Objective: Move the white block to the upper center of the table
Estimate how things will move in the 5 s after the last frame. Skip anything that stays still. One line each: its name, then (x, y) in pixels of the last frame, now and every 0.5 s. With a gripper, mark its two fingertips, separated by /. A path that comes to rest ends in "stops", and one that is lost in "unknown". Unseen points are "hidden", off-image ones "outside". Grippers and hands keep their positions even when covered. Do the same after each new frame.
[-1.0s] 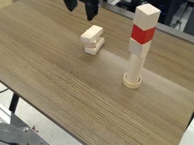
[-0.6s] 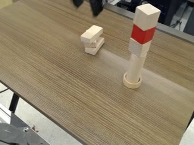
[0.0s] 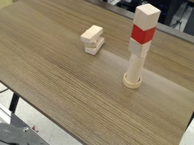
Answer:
black robot gripper: outside outside outside outside outside outside outside outside (139, 3)/(165, 13) (138, 10)/(163, 20) (141, 16)/(155, 23)

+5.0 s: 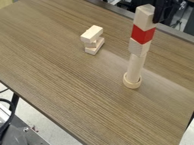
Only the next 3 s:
white wooden cube: (146, 18) (149, 7) hidden (129, 9) (129, 22) (123, 32) (119, 36)
black robot gripper: (141, 16)/(155, 23) outside outside (123, 5)/(137, 11) (122, 18)/(136, 24) (117, 28)/(129, 34) (113, 32)/(125, 39)

